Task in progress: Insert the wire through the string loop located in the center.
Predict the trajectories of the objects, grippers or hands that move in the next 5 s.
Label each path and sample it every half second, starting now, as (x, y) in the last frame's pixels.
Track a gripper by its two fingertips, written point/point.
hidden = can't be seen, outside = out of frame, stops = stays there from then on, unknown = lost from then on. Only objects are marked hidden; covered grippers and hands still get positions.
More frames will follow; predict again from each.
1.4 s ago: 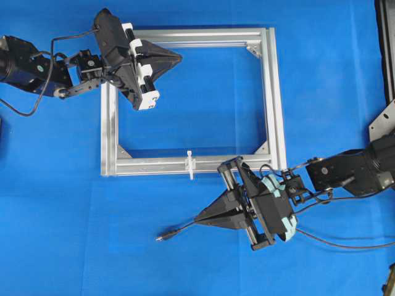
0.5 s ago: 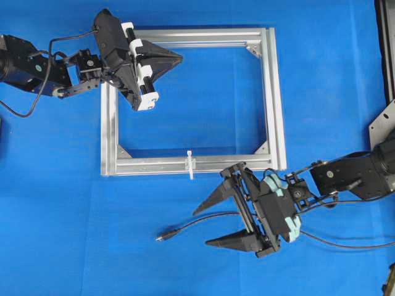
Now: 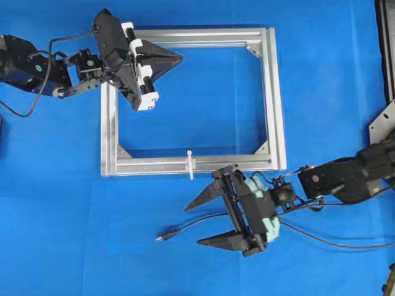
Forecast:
black wire with USB plug: (275, 221) (275, 221) (275, 221) (275, 221) (275, 220) (275, 218) (275, 217) (275, 217) (275, 217) (283, 212) (296, 204)
robot's right gripper: (199, 246)/(187, 212) (192, 239)/(184, 207) (189, 232)/(185, 215) (188, 226)/(187, 225) (188, 226)/(187, 225) (191, 224)/(191, 222) (191, 224)/(191, 222) (191, 223)/(191, 222) (191, 224)/(191, 222) (201, 219)/(200, 218) (237, 207)/(237, 206)

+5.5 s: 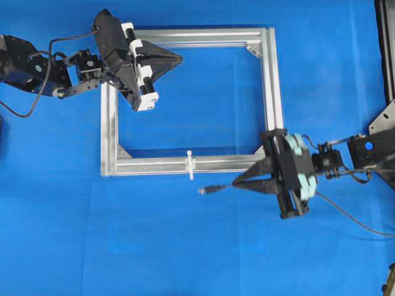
black wire with USB plug: (302, 187) (302, 178) (302, 170) (302, 168) (302, 168) (302, 168) (299, 171) (286, 179) (281, 183) stops
robot's left gripper: (179, 62)/(180, 65) (179, 62)/(180, 65) (179, 62)/(180, 65) (179, 62)/(180, 65) (179, 62)/(180, 65) (179, 62)/(180, 65) (179, 63)/(180, 65) (179, 62)/(180, 65) (179, 62)/(180, 65) (180, 70)/(181, 72) (180, 123)/(181, 126)
robot's right gripper: (236, 187)/(236, 185) (234, 157)/(234, 156) (234, 157)/(234, 156) (234, 157)/(234, 156) (233, 157)/(233, 156) (234, 158)/(233, 156) (229, 158)/(229, 157) (202, 161)/(202, 160) (193, 161)/(193, 160) stops

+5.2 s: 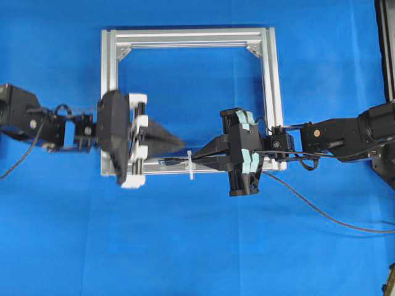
robot's left gripper: (179, 150)/(179, 152) (175, 176)/(174, 179) (177, 154)/(173, 190) (177, 152)/(172, 194) (177, 155)/(173, 196) (177, 155)/(173, 195) (177, 155)/(173, 195) (177, 155)/(173, 195) (175, 166)/(174, 179) (175, 166)/(174, 172) (175, 167)/(174, 173)
robot's right gripper: (193, 161)/(193, 160) (193, 161)/(193, 160) (193, 161)/(193, 160) (193, 161)/(193, 160) (193, 162)/(193, 161) (193, 162)/(193, 161) (193, 162)/(193, 161) (193, 162)/(193, 161) (193, 163)/(193, 162) (193, 164)/(193, 162) (194, 176)/(193, 147)

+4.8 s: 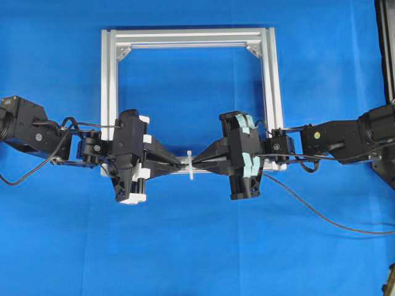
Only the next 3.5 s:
black wire with USB plug: (281, 184) (281, 185) (277, 186) (254, 194) (235, 199) stops
robot's left gripper: (175, 166)/(175, 173) (175, 167)/(174, 173) (167, 165)/(166, 171) (124, 159)/(123, 165) (92, 156)/(91, 163) (90, 157)/(89, 163) (92, 144)/(88, 177) (92, 141)/(87, 180)
robot's right gripper: (194, 166)/(193, 160) (194, 181)/(192, 141) stops

